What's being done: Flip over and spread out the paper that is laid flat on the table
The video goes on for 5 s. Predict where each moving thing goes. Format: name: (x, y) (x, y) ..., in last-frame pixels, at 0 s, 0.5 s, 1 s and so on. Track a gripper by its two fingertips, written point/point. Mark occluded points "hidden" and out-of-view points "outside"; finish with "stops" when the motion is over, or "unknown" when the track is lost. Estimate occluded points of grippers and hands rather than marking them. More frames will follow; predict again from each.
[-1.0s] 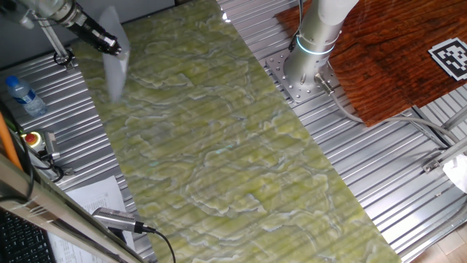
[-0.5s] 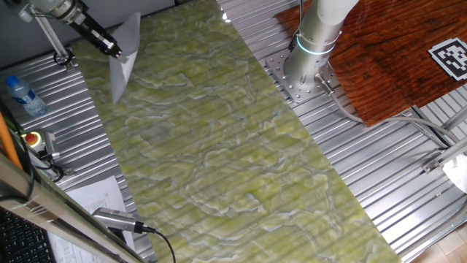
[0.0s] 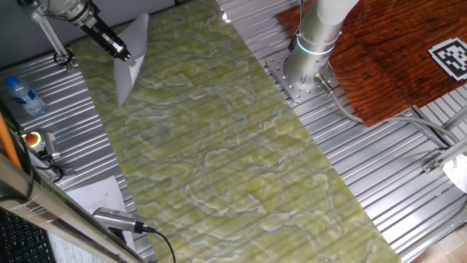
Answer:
white paper sheet: (129, 58) (130, 58) (129, 59) (129, 59) (129, 59) (134, 61) (134, 69) (123, 83) stops
gripper: (133, 64)/(133, 64) (133, 64)/(133, 64) (134, 64)/(134, 64) (135, 64)/(135, 64) (134, 64)/(134, 64) (144, 69)/(144, 69) (148, 70)/(148, 70) stops

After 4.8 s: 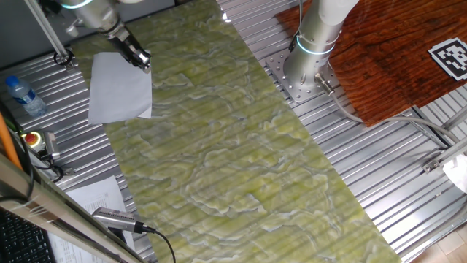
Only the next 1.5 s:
gripper: (148, 70)/(147, 70) (150, 65)/(150, 65) (150, 58)/(150, 58) (154, 48)/(154, 48)

